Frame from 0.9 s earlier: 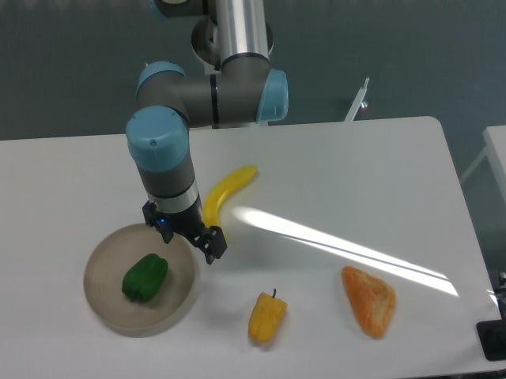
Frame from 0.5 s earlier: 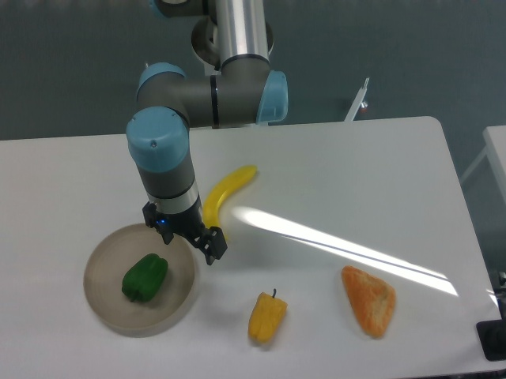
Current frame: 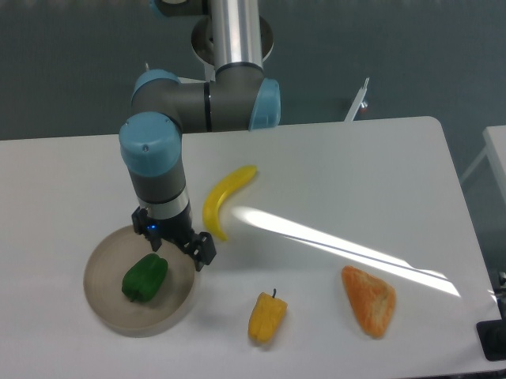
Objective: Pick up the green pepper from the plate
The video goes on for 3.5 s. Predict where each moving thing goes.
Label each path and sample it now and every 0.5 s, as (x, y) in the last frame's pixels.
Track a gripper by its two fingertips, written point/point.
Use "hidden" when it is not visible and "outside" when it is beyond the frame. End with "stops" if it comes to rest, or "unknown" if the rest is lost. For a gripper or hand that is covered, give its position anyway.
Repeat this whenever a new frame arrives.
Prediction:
green pepper: (145, 278) (145, 278) (145, 278) (145, 278) (143, 278) (141, 279) (179, 256) (229, 232)
gripper: (201, 264)/(161, 247) (174, 276)/(132, 260) (166, 279)/(126, 262) (161, 281)/(122, 264) (150, 279)/(134, 272) (147, 278)/(135, 273) (179, 256)/(168, 251) (247, 223)/(237, 216)

